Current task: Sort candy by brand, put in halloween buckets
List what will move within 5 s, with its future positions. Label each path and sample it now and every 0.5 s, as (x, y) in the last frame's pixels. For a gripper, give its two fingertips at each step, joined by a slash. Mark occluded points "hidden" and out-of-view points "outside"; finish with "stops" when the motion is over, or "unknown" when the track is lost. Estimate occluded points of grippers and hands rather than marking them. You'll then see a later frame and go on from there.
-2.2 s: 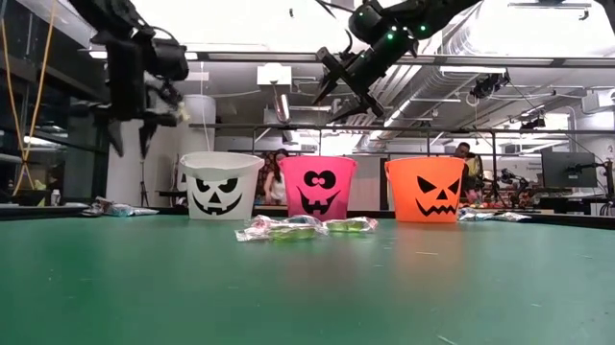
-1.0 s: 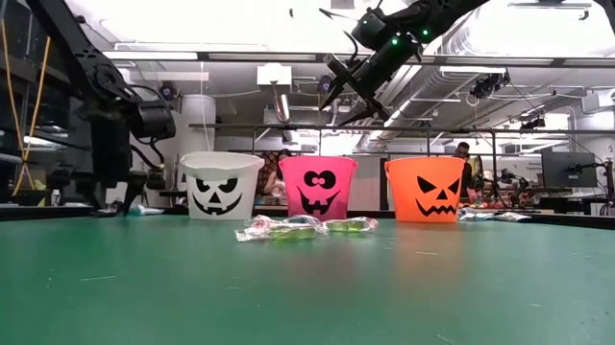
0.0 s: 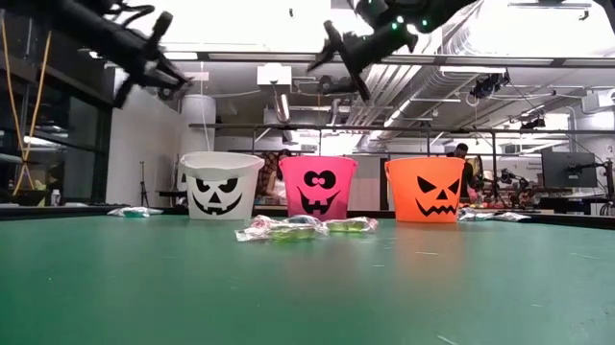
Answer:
dark purple wrapped candy: (181, 90) (264, 111) (307, 124) (315, 126) (316, 124) (320, 122) hidden hidden hidden hidden hidden
green wrapped candy: (349, 225) (349, 225) (349, 225) (349, 225) (349, 225) (349, 225) (349, 225) (349, 225) (349, 225) (349, 225) (358, 200)
robot's left gripper: (192, 91)/(192, 90) (281, 105)/(281, 104) (318, 131)/(326, 123) (312, 134)/(324, 120) (317, 122)/(327, 114) (327, 116)/(336, 111) (314, 128)/(323, 127) (262, 74)/(271, 59) (225, 27)/(229, 1) (217, 3)/outside (217, 10)/outside
robot's right gripper: (307, 72)/(318, 92) (305, 39)/(315, 60) (305, 39)/(315, 60) (306, 43)/(316, 63) (333, 88)/(345, 106) (318, 104)/(334, 119) (326, 108)/(342, 121) (367, 92)/(370, 112) (364, 155)/(364, 165) (344, 204)/(354, 208) (359, 226)/(360, 226)

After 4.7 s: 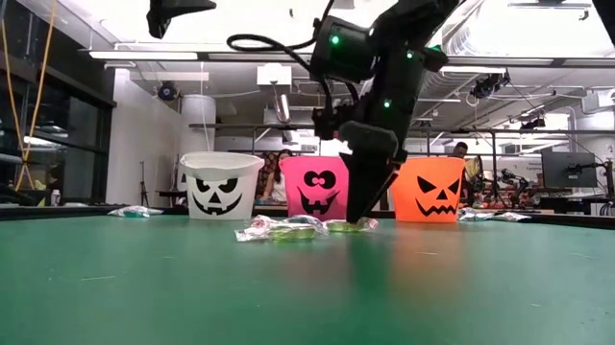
green wrapped candy: (349, 225) (364, 183) (374, 158) hidden hidden hidden hidden hidden hidden hidden hidden
silvery wrapped candy: (471, 213) (471, 213) (471, 213) (471, 213) (471, 213) (471, 213) (475, 208) (479, 204) (483, 199) (443, 149) hidden
robot's left gripper: (217, 6)/outside (216, 13)/outside (214, 18)/outside stops
robot's right gripper: (350, 222)/(359, 220) (358, 225)/(358, 225) (411, 119)/(411, 119) (432, 148)/(438, 149) (454, 147)/(479, 149) (465, 173)/(484, 178) (469, 210)/(488, 213) (472, 222)/(490, 223) (487, 200)/(489, 200) (442, 150)/(442, 150) (421, 150)/(430, 153)

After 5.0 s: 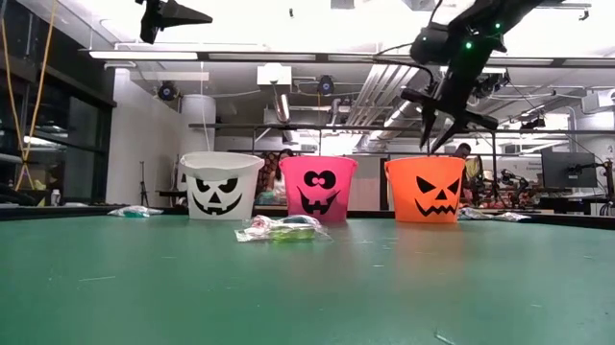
robot's left gripper: (214, 19)/outside (213, 21)/outside (213, 21)/outside (213, 22)/outside (212, 26)/(219, 1) (212, 26)/(219, 1) (211, 27)/(218, 2) (209, 30)/(218, 6) (209, 30)/(218, 7) (213, 30)/(221, 5) (247, 132)/(236, 130)
robot's right gripper: (421, 150)/(430, 153) (406, 102)/(425, 123) outside outside outside outside (439, 86)/(439, 86) (433, 135)/(433, 135) (434, 138)/(439, 138) (401, 123)/(422, 132) (393, 107)/(411, 120)

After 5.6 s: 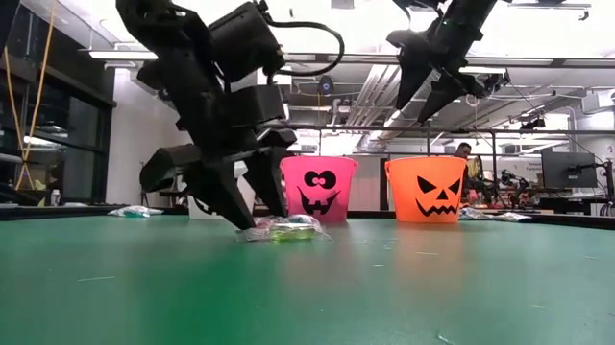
red wrapped candy: (263, 224) (254, 179) (302, 56) (378, 95) (420, 125) hidden hidden hidden hidden hidden hidden
robot's left gripper: (283, 218)/(257, 232) (240, 194)/(239, 194) (296, 49)/(296, 49) (374, 97)/(374, 97) (415, 126)/(416, 126) (407, 139)/(421, 136) (342, 114)/(352, 106) (258, 74)/(267, 62) (124, 138)/(137, 139) (154, 170)/(158, 170) (137, 189)/(133, 193)
robot's right gripper: (399, 111)/(419, 123) (399, 112)/(420, 123) (347, 55)/(364, 77) (373, 5)/(386, 29) (375, 5)/(389, 29) (378, 9)/(392, 32) outside/(401, 17) (378, 9)/(390, 34) (358, 45)/(373, 66) (354, 47)/(369, 69) (354, 48)/(369, 70)

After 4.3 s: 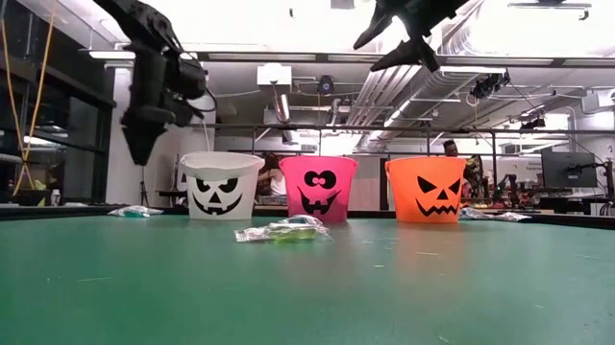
white halloween bucket: (221, 185) (221, 185) (222, 184) (229, 177) (240, 185) stops
teal wrapped candy: (130, 212) (130, 212) (130, 212) (130, 212) (130, 212) (130, 212) (168, 175) (209, 136) (250, 97) (349, 107) (398, 114)
robot's left gripper: (136, 163)/(142, 164) (140, 179)/(139, 181) (147, 193)/(145, 198) (145, 202)/(143, 207) (139, 190)/(139, 195) (137, 199)/(135, 204) (140, 208)/(138, 212) (161, 166)/(161, 166) (244, 90)/(244, 90) (349, 97)/(349, 97) (398, 108)/(398, 108)
robot's right gripper: (355, 50)/(370, 71) (354, 47)/(369, 69) (354, 47)/(369, 70) (354, 47)/(369, 70) (354, 47)/(369, 70) (354, 47)/(369, 70) (354, 47)/(369, 70) (353, 46)/(369, 70) outside stops

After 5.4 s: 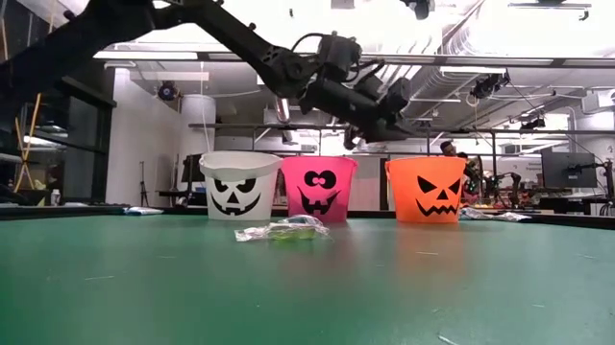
teal wrapped candy: hidden hidden hidden hidden hidden hidden (217, 41) (312, 55) (409, 91) (424, 122) hidden
robot's left gripper: (407, 133)/(413, 129) (335, 128)/(347, 120) (244, 60)/(248, 39) outside outside outside (63, 117)/(62, 117) (318, 52)/(318, 52) (422, 116)/(422, 116) (410, 134)/(417, 130) (395, 120)/(406, 105)
robot's right gripper: outside outside outside/(360, 24) (312, 5)/(322, 42) outside/(321, 33) outside/(322, 36) outside outside outside stops

